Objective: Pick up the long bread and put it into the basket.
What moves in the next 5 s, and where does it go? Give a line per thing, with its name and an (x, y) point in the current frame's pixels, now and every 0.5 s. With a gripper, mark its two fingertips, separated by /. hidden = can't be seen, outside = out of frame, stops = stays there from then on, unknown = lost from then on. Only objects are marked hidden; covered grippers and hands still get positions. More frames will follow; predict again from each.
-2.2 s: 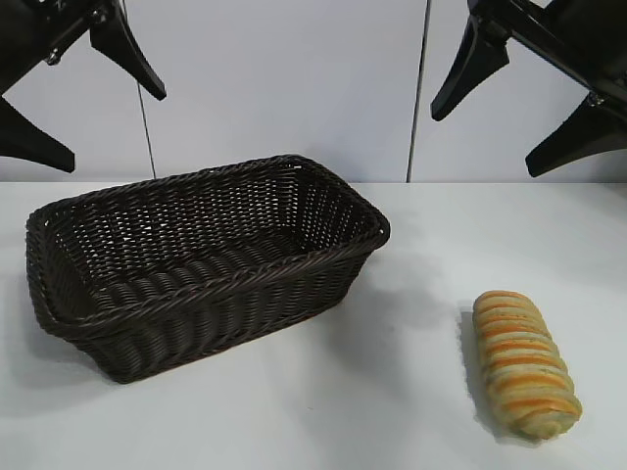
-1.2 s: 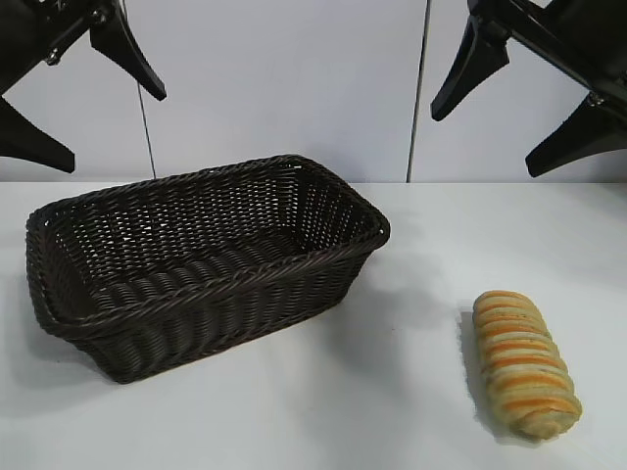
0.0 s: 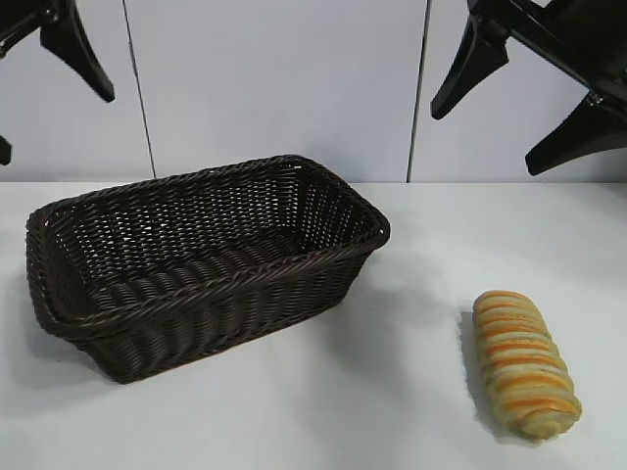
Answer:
dark wicker basket: (207, 266) (207, 266) (207, 266) (202, 269) (203, 260) (218, 199) (258, 236) (270, 269) (269, 274) stops
left gripper: (111, 100)/(7, 163) (48, 214)/(0, 262) (86, 260)/(0, 292) (80, 279)/(31, 296) (78, 278)/(59, 284) (96, 202)/(79, 210) (140, 225)/(125, 232) (155, 261)/(139, 266) (184, 248)/(102, 263) (175, 200)/(81, 221) (74, 143)/(29, 170)

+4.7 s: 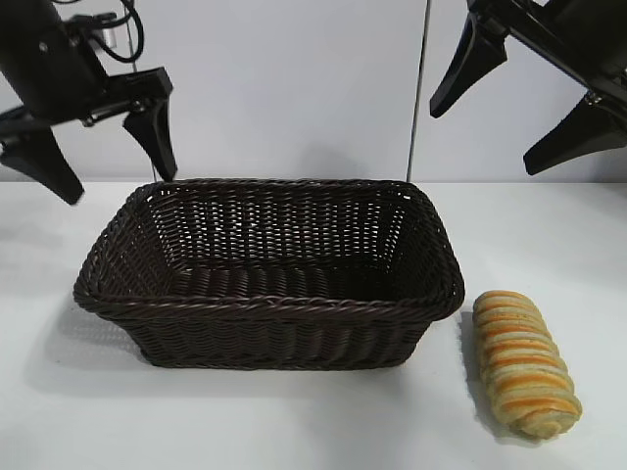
left gripper: (169, 180)/(75, 204) (21, 122)/(3, 151) outside outside outside outside outside outside outside outside outside
right gripper: (434, 116)/(529, 172) (434, 116)/(529, 172) (434, 116)/(529, 172) (434, 117)/(529, 173) (434, 118)/(528, 173) (434, 119)/(528, 172) (435, 120)/(528, 172) (450, 125)/(547, 171) (480, 134)/(584, 171) (510, 143)/(621, 170) (541, 208)/(625, 231)

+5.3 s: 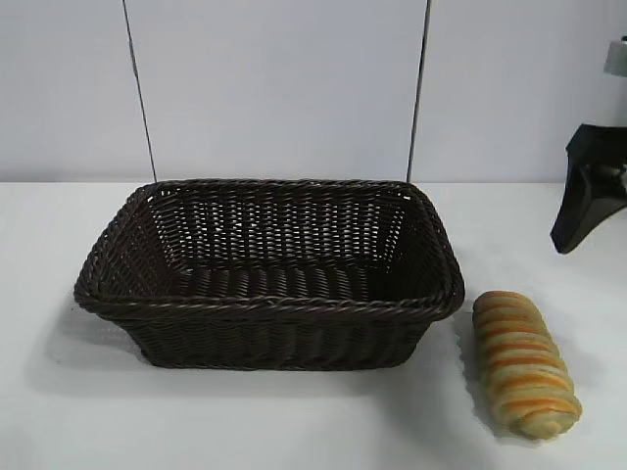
long striped bread: (525, 364) (525, 364) (525, 364) (527, 361) (537, 345) (548, 329) (534, 201) (441, 152) (314, 193) (280, 234) (276, 265)
right gripper: (560, 252)/(625, 271) (525, 295)/(624, 310) (501, 344)/(610, 358) (504, 345)/(599, 356) (522, 330)/(586, 335) (540, 315)/(573, 315) (529, 188)/(555, 186) (436, 140)/(460, 137) (312, 187)/(330, 179) (281, 234)/(295, 222) (277, 269)/(291, 255)

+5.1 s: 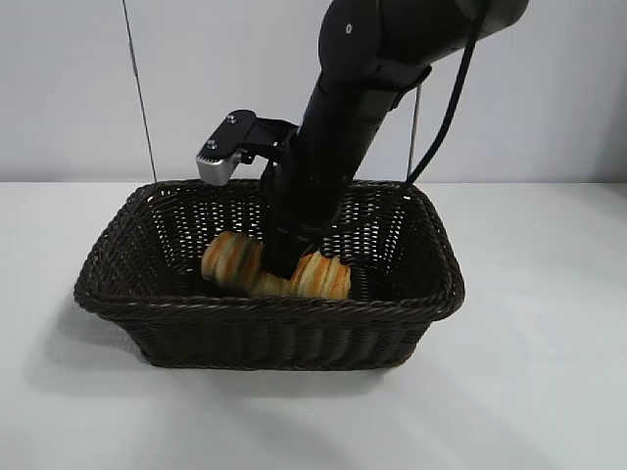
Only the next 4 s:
right gripper: (276, 275)/(291, 260) (240, 220)/(295, 186) (249, 100)/(332, 81) outside outside outside outside outside outside

